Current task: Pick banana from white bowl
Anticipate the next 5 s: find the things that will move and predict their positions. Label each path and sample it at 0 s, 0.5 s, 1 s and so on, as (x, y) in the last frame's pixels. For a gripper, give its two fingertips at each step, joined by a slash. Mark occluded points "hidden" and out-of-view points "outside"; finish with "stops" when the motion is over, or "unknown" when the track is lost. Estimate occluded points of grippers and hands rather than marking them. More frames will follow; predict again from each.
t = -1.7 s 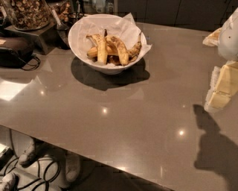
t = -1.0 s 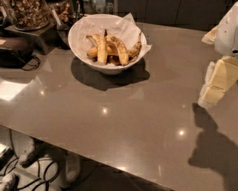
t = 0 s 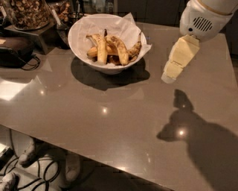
robot gripper: (167, 80)/(183, 30) (138, 72)/(151, 29) (127, 67)/(141, 28) (125, 64)/(141, 27) (125, 59)/(142, 29) (124, 57)/(141, 33) (120, 59)/(136, 37) (115, 60)/(131, 39) (113, 60)/(130, 39) (113, 61)/(129, 40) (117, 60)/(127, 45)

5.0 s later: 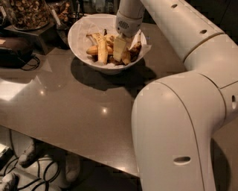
brown-spotted banana: (121, 48) (122, 47) (123, 45) (122, 42) (122, 40) (122, 39) (122, 38) (124, 38) (126, 37) (128, 36) (130, 38)
robot gripper: (117, 60)/(127, 45) (119, 58)/(127, 45) (121, 54)/(127, 44) (121, 52)/(127, 41) (121, 50)/(128, 40) (121, 48)/(128, 38) (122, 46)/(128, 36) (125, 47)/(131, 37) (127, 46)/(133, 36) (129, 46)/(136, 36) (130, 50)/(137, 39)

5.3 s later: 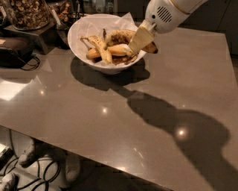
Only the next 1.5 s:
brown-spotted banana: (131, 39) (130, 42) (133, 54) (135, 63)
robot gripper: (131, 52)/(138, 41) (131, 53)/(138, 43) (132, 64)/(140, 52) (133, 74)/(141, 61)

